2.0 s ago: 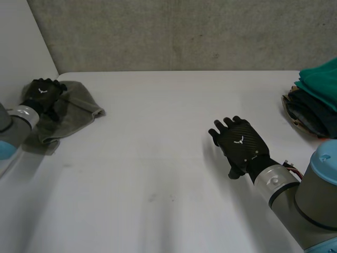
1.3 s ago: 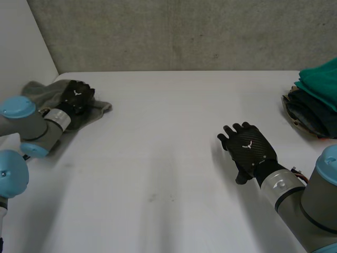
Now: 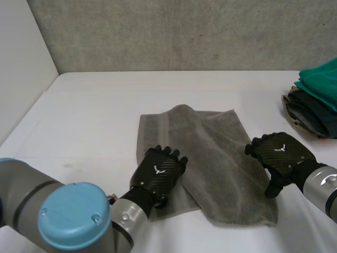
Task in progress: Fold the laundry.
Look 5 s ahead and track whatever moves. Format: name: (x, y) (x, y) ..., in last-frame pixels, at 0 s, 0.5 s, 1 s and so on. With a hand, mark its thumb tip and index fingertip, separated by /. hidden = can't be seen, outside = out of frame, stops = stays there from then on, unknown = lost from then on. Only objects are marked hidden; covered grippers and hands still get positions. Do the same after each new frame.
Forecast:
gray towel: (204, 166) (202, 159) (195, 153) (186, 148) (178, 136) (169, 137) (168, 155) (169, 155) (170, 148) (175, 127) (178, 127)
left robot hand: (163, 204)/(185, 161) (171, 175)/(188, 137) (161, 145)/(171, 114) (135, 123)/(141, 97) (124, 113)/(129, 89) (117, 123)/(122, 102) (123, 153)/(127, 110) (116, 193)/(120, 153) (113, 181)/(116, 157) (80, 132)/(86, 118) (78, 106)/(84, 94)
right robot hand: (269, 195)/(247, 150) (284, 197)/(263, 152) (269, 206)/(251, 162) (225, 209)/(211, 172) (227, 165)/(217, 136) (237, 126)/(228, 107) (227, 143)/(209, 106) (229, 167)/(222, 131) (225, 151)/(221, 130) (268, 111)/(261, 96) (282, 90)/(276, 77)

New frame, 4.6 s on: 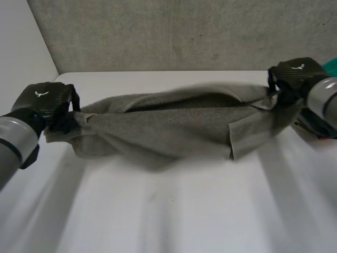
gray towel: (177, 122) (178, 129) (182, 42) (191, 120) (190, 121) (180, 144) (178, 81) (175, 18) (175, 59) (175, 99) (175, 139)
left robot hand: (72, 121)/(78, 109) (80, 103)/(86, 91) (75, 54)/(79, 40) (102, 125)/(107, 109) (98, 121)/(103, 106) (69, 166)/(78, 146) (64, 92)/(70, 75) (59, 18)/(62, 4) (71, 54)/(75, 38) (83, 89)/(88, 71) (95, 124)/(101, 104)
right robot hand: (279, 102)/(272, 89) (283, 87)/(277, 74) (284, 56)/(280, 41) (255, 157)/(249, 133) (246, 151)/(235, 132) (294, 160)/(283, 140) (295, 83)/(289, 70) (295, 5)/(295, 0) (283, 42)/(280, 33) (270, 78)/(266, 65) (258, 114)/(251, 98)

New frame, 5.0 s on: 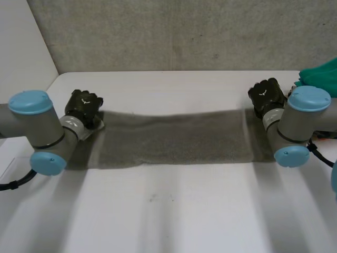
gray towel: (175, 139) (175, 141) (175, 141) (174, 141) (175, 141) (176, 141) (175, 148) (169, 149) (164, 151) (163, 154) (162, 155)
left robot hand: (95, 124)/(101, 104) (86, 129)/(98, 89) (81, 128)/(91, 90) (78, 119)/(86, 79) (76, 114)/(83, 69) (75, 110)/(81, 60) (120, 126)/(131, 77) (113, 129)/(124, 79) (123, 121)/(132, 69) (138, 153)/(147, 107) (139, 147)/(148, 100)
right robot hand: (258, 114)/(251, 98) (266, 128)/(258, 88) (270, 159)/(260, 125) (259, 157)/(250, 131) (208, 154)/(195, 130) (157, 152)/(140, 129) (209, 169)/(197, 144) (182, 169)/(166, 145) (177, 145)/(162, 107) (187, 153)/(175, 111) (187, 157)/(170, 116)

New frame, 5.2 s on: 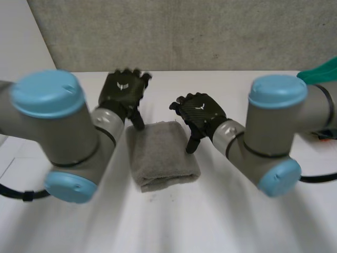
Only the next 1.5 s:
gray towel: (162, 155) (161, 155) (225, 99) (289, 43)
left robot hand: (141, 128)/(150, 76) (156, 137)/(187, 83) (151, 129)/(181, 74) (146, 122)/(176, 65)
right robot hand: (190, 151)/(171, 107) (183, 184)/(163, 143) (234, 128)/(227, 93) (286, 71)/(290, 42)

